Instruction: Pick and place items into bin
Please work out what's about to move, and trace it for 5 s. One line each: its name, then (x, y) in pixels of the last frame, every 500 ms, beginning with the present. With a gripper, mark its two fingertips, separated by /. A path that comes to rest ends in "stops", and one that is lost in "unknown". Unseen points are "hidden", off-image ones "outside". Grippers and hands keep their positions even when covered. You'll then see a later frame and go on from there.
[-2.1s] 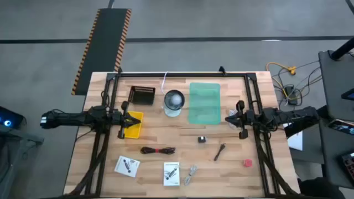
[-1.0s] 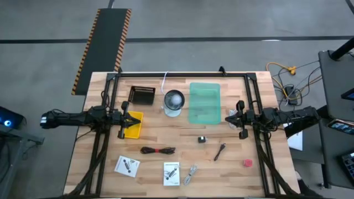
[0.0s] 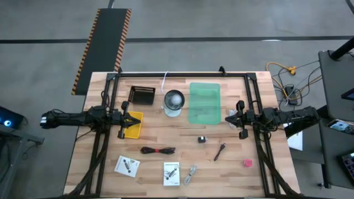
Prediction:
robot's left gripper: (141, 122)/(141, 122) (141, 122)/(141, 122) (141, 122)/(141, 122) (141, 122)/(141, 122) (141, 122)/(141, 122) (141, 122)/(141, 122) (141, 122)/(141, 122) (141, 122)/(141, 122) (140, 121)/(140, 121) (140, 118)/(140, 121) (142, 111)/(142, 117)
robot's right gripper: (224, 119)/(224, 119) (224, 119)/(224, 119) (224, 119)/(224, 119) (224, 119)/(224, 119) (224, 119)/(224, 119) (224, 119)/(224, 119) (224, 119)/(224, 119) (224, 119)/(224, 119) (224, 118)/(224, 118) (224, 121)/(224, 115) (231, 116)/(230, 108)

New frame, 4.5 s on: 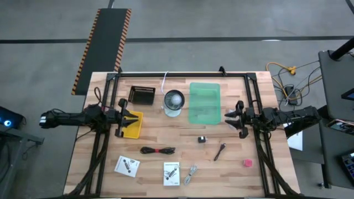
robot's left gripper: (140, 118)/(140, 120) (141, 111)/(141, 117) (145, 111)/(145, 117) (144, 109)/(144, 115) (148, 111)/(148, 117) stops
robot's right gripper: (224, 121)/(224, 116) (231, 117)/(230, 108) (224, 116)/(223, 107) (222, 112)/(222, 103) (213, 121)/(213, 112) (207, 128)/(207, 120) (204, 133)/(203, 124) (204, 141)/(202, 130) (202, 142)/(201, 132) (203, 145)/(201, 135) (203, 145)/(203, 136)

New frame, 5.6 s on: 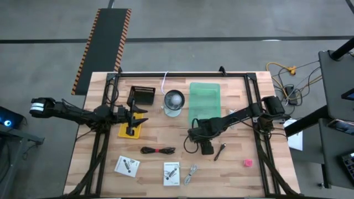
robot's left gripper: (148, 111)/(148, 117) (148, 111)/(148, 117) (148, 111)/(148, 117) (149, 112)/(149, 118) (151, 113)/(151, 119) (160, 117)/(159, 124) (163, 116)/(162, 125) (167, 117)/(166, 127) (169, 116)/(168, 125) stops
robot's right gripper: (203, 143)/(202, 137) (203, 143)/(202, 138) (196, 142)/(195, 138) (181, 142)/(180, 137) (166, 132)/(166, 126) (166, 128)/(166, 123) (166, 127)/(167, 121) stops

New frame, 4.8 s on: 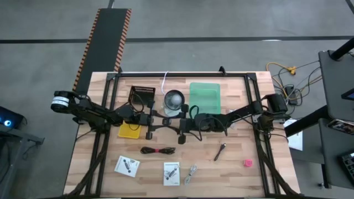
black power adapter: (166, 122) (166, 121) (166, 121) (166, 121) (164, 120) (159, 119) (152, 118) hidden hidden hidden hidden
robot's left gripper: (169, 118)/(169, 123) (169, 117)/(169, 123) (169, 117)/(169, 123) (169, 118)/(169, 123) (168, 118)/(168, 123) (160, 114)/(160, 120) (154, 113)/(154, 117) (143, 113)/(145, 116) (132, 118)/(136, 121) (132, 125)/(135, 127) (130, 126)/(136, 130)
robot's right gripper: (166, 126)/(167, 119) (175, 128)/(175, 119) (194, 138)/(194, 130) (193, 146)/(192, 138) stops

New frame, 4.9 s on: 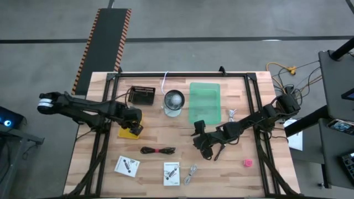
black cable with red strap: (158, 150) (158, 150) (158, 150) (158, 150) (158, 150) (158, 150) (158, 150) (159, 149) (162, 146) (165, 144) (168, 140)
robot's left gripper: (131, 126)/(136, 130) (133, 121)/(138, 126) (154, 115)/(155, 122) (158, 133)/(156, 141) (149, 143)/(148, 150) (146, 144)/(146, 151) (146, 144)/(146, 151) (146, 147)/(146, 149) (150, 145)/(150, 145) (152, 138)/(152, 138) (153, 133)/(153, 133)
robot's right gripper: (193, 144)/(191, 136) (193, 144)/(191, 136) (192, 144)/(190, 136) (192, 144)/(190, 136) (192, 144)/(190, 136) (192, 144)/(190, 136) (192, 144)/(190, 136) (192, 144)/(190, 136) (191, 144)/(189, 136) (189, 141)/(188, 133) (186, 141)/(185, 133)

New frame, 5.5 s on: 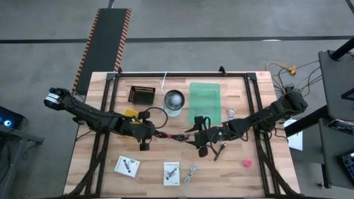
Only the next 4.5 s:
black cable with red strap: (171, 137) (172, 137) (173, 137) (177, 132) (188, 125) (195, 120) (202, 111) (207, 101) (209, 96) (210, 96)
robot's left gripper: (158, 132)/(158, 132) (158, 131)/(158, 132) (158, 132)/(158, 132) (159, 130)/(158, 137) (161, 118)/(162, 127) (156, 117)/(157, 126) (152, 121)/(152, 130) stops
robot's right gripper: (186, 141)/(185, 133) (185, 141)/(184, 132) (184, 137)/(184, 136) (187, 135)/(187, 135) (198, 127)/(198, 126) (206, 122)/(206, 122) (214, 115)/(214, 114) (217, 106)/(217, 106) (217, 103)/(217, 103) (217, 102)/(218, 102)

